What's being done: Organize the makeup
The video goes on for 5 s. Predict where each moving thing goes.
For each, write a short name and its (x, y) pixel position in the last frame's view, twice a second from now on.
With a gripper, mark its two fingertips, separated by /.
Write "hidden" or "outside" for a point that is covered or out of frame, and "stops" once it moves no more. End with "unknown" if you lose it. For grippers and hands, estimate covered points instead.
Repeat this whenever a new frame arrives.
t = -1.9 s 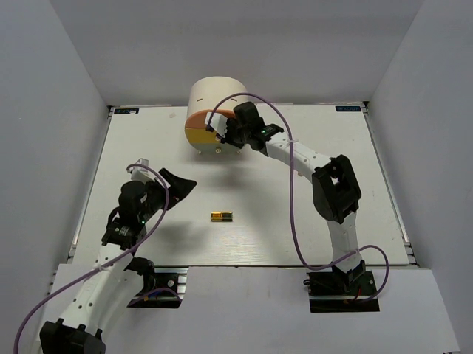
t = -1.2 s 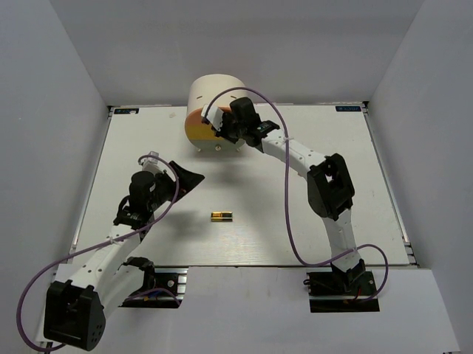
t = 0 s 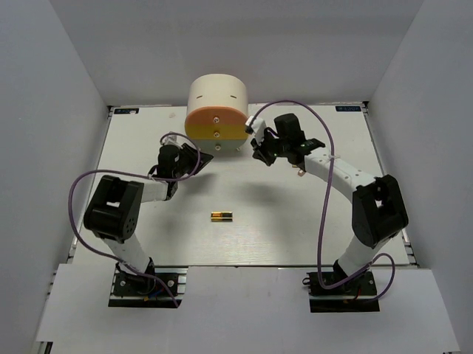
robot's left gripper: (210, 159)/(212, 156) (217, 154)/(220, 149) (219, 152)/(223, 146) (217, 150)/(220, 145) (218, 148)/(220, 145) (218, 151)/(220, 148) (215, 165)/(218, 161) (210, 170)/(219, 160) (188, 176)/(199, 162) (170, 197)/(184, 182) (167, 208)/(183, 193)
robot's right gripper: (253, 156)/(253, 156) (257, 152)/(257, 152) (259, 154)/(259, 154) (260, 154)/(260, 154) (261, 159)/(261, 159) (262, 159)/(262, 159) (262, 159)/(262, 159) (263, 161)/(266, 157) (279, 158)/(288, 153) (286, 153)/(303, 149) (291, 157)/(302, 154)

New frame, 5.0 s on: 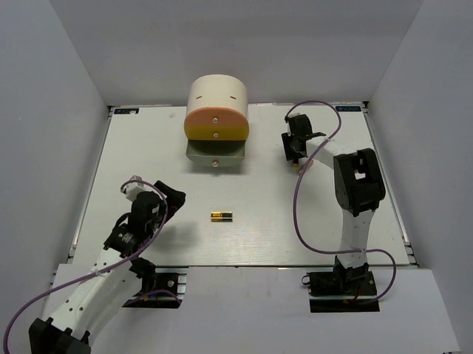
black lipstick with gold trim: (296, 159) (296, 159) (272, 147) (243, 146) (230, 150) (214, 153) (212, 153) (212, 153) (212, 153) hidden hidden
gold and black lipstick: (222, 216) (222, 216) (222, 216) (222, 216) (222, 216) (222, 216) (222, 216) (222, 216) (221, 200) (217, 165) (215, 153)
robot's left gripper: (167, 208)/(183, 193) (167, 208)/(183, 194) (170, 206)/(185, 192) (174, 204)/(189, 191) (187, 203)/(206, 199) (203, 195)/(218, 203) (218, 206)/(225, 217) (222, 213)/(226, 222) (223, 195)/(225, 201) (222, 151)/(225, 157) (219, 142)/(221, 148)
robot's right gripper: (291, 156)/(302, 154) (291, 156)/(297, 155) (269, 146)/(272, 142) (242, 149)/(242, 143) (230, 152)/(229, 146) (230, 147)/(231, 140) (258, 139)/(258, 139) (269, 144)/(269, 144) (276, 146)/(276, 146) (282, 150)/(282, 150) (288, 149)/(288, 149)

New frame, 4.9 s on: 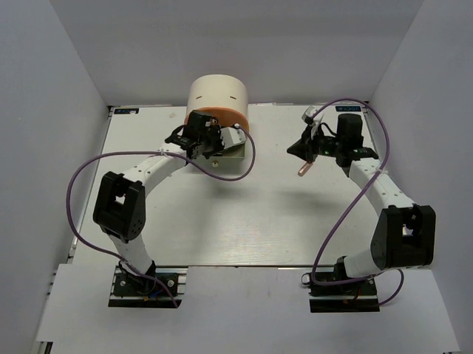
rose-gold lipstick tube: (305, 167) (305, 167) (305, 167) (305, 167) (305, 167) (305, 167) (295, 169) (246, 146) (224, 143) hidden hidden
robot's left gripper: (219, 142)/(221, 147) (218, 137)/(223, 152) (207, 122)/(218, 133) (186, 180)/(200, 184) (183, 183)/(198, 186) (183, 184)/(198, 187) (180, 186)/(195, 187) (183, 190)/(197, 190) stops
robot's right gripper: (287, 149)/(287, 149) (287, 152)/(290, 148) (294, 161)/(294, 154) (313, 172)/(308, 162) (312, 166)/(307, 154) (308, 168)/(302, 159) (300, 171)/(298, 168) (249, 145)/(248, 140) (226, 144)/(226, 140) (224, 145)/(224, 144) (221, 172)/(221, 172)

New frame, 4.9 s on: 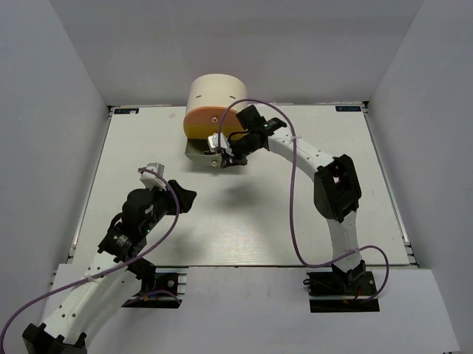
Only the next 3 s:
robot's right gripper: (220, 168)/(220, 168) (224, 166)/(224, 166) (223, 155)/(223, 155) (226, 149)/(226, 149) (224, 151)/(224, 151) (234, 182)/(241, 160) (249, 171)/(265, 154)

